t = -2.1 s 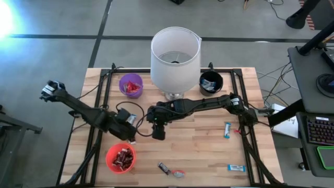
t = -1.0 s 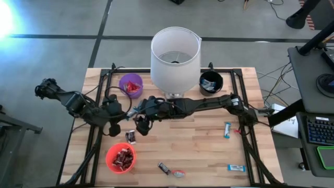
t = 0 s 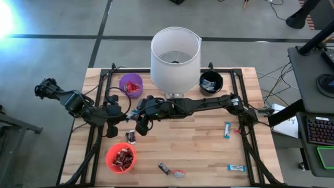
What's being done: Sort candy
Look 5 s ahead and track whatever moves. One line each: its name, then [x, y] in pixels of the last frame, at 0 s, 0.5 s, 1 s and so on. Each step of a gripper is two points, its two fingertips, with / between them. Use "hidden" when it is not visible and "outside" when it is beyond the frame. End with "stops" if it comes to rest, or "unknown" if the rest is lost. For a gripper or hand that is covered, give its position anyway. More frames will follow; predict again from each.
blue and white candy bar: [132, 115] [132, 115] [134, 118] [137, 121] hidden hidden hidden hidden hidden [208, 86] [208, 85]
robot's left gripper: [129, 118]/[129, 118] [130, 114]/[130, 115] [129, 116]/[129, 121] [122, 113]/[122, 121] [120, 112]/[120, 120] [119, 112]/[119, 120] [119, 112]/[119, 120] [119, 112]/[119, 120] [120, 111]/[120, 118] [121, 109]/[122, 116] [118, 107]/[120, 114]
robot's right gripper: [132, 117]/[133, 114] [132, 116]/[133, 116] [133, 119]/[133, 118] [146, 126]/[146, 125] [176, 129]/[176, 129] [184, 133]/[184, 133] [187, 128]/[187, 128] [202, 111]/[202, 110] [213, 90]/[213, 90] [217, 77]/[218, 77] [218, 79]/[218, 78]

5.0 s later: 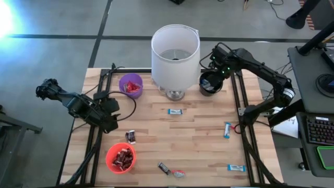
robot's right gripper: [218, 79]/[218, 78] [217, 78]/[220, 76] [226, 84]/[231, 82] [224, 91]/[228, 89] [205, 112]/[208, 108] [195, 144]/[197, 139] [188, 160]/[189, 155] [187, 165]/[187, 160] [184, 172]/[184, 167] [183, 173]/[183, 167] [182, 174]/[181, 169]

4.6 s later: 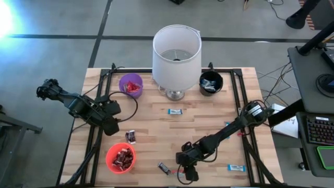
red and silver candy packet: [178, 173] [178, 174] [178, 174] [181, 173] [165, 154] [159, 145] [152, 135] [152, 134] [152, 134] hidden hidden
robot's left gripper: [118, 112]/[120, 119] [119, 113]/[121, 119] [119, 113]/[121, 120] [121, 114]/[124, 121] [130, 119]/[131, 128] [144, 127]/[144, 135] [152, 131]/[151, 140] [150, 133]/[150, 134] [150, 132]/[150, 132] [132, 111]/[132, 112] [126, 91]/[127, 92]
robot's right gripper: [183, 173]/[182, 168] [182, 174]/[182, 169] [183, 178]/[182, 174] [184, 175]/[183, 174] [169, 157]/[169, 157] [156, 141]/[156, 141] [156, 137]/[156, 137] [156, 137]/[156, 136] [155, 138]/[155, 135] [158, 142]/[159, 138] [159, 142]/[160, 138]

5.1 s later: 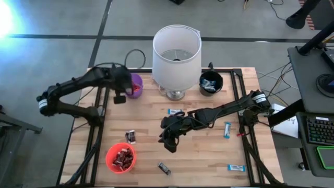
blue and white candy bar: [227, 130] [227, 130] [227, 130] [227, 130] [227, 130] hidden hidden hidden hidden hidden [223, 112]
robot's left gripper: [125, 89]/[125, 89] [124, 84]/[124, 84] [123, 83]/[124, 87] [127, 96]/[127, 100] [127, 96]/[127, 100] [127, 96]/[127, 100] [127, 96]/[127, 99] [129, 94]/[130, 97] stops
robot's right gripper: [159, 141]/[159, 137] [159, 140]/[160, 136] [162, 138]/[163, 134] [186, 130]/[190, 127] [202, 135]/[207, 133] [219, 132]/[224, 132] [225, 131]/[229, 131] [227, 132]/[232, 132] [229, 132]/[229, 132] [227, 131]/[227, 131] [223, 121]/[224, 121]

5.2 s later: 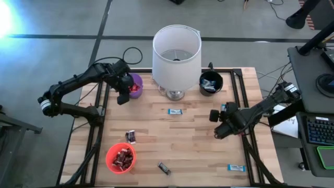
blue and white candy bar: [223, 112] [218, 102] [213, 92] [209, 87] [209, 87] [209, 87] [209, 88] [209, 88] [209, 88] hidden hidden
robot's left gripper: [130, 93]/[131, 97] [130, 93]/[131, 97] [130, 93]/[131, 97] [131, 93]/[131, 96] [131, 92]/[131, 96] [131, 92]/[132, 95] [130, 89]/[130, 93] [130, 89]/[130, 93] [129, 89]/[130, 93] [118, 97]/[119, 100] [120, 105]/[120, 109]
robot's right gripper: [222, 115]/[222, 115] [221, 101]/[221, 101] [223, 86]/[223, 86] [219, 76]/[219, 76] [215, 78]/[216, 78] [214, 78]/[215, 78] [215, 78]/[215, 78] [210, 82]/[211, 82] [210, 86]/[214, 85] [209, 97]/[213, 97] [208, 95]/[211, 93]

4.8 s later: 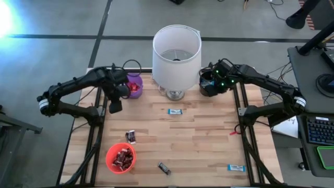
robot's left gripper: [119, 104]/[120, 108] [122, 111]/[121, 115] [119, 121]/[119, 125] [117, 120]/[120, 123] [120, 122]/[124, 124] [124, 132]/[129, 134] [125, 134]/[130, 136] [126, 136]/[130, 138] [126, 137]/[127, 138] [129, 137]/[129, 137] [130, 132]/[130, 132]

